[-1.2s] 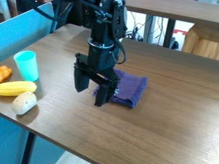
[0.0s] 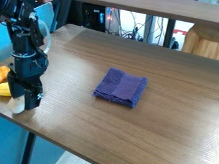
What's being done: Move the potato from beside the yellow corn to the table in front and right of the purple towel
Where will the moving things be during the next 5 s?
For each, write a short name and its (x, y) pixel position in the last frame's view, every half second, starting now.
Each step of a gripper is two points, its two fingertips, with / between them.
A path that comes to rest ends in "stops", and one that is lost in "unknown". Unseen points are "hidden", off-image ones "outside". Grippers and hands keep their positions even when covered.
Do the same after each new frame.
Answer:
beige speckled potato: (20, 102) (23, 103) (23, 103) (23, 103) (24, 104) (38, 94) (74, 88) (129, 105) (158, 124) (160, 127) (161, 130)
black robot gripper: (18, 97)/(31, 109) (21, 96)/(34, 109) (19, 96)/(33, 108) (15, 97)/(29, 108) (18, 102)/(31, 112) (32, 92)/(45, 103) (69, 86)/(80, 97) (125, 101)/(134, 114) (152, 119)/(162, 136) (118, 106)/(131, 121) (85, 92)/(101, 106)

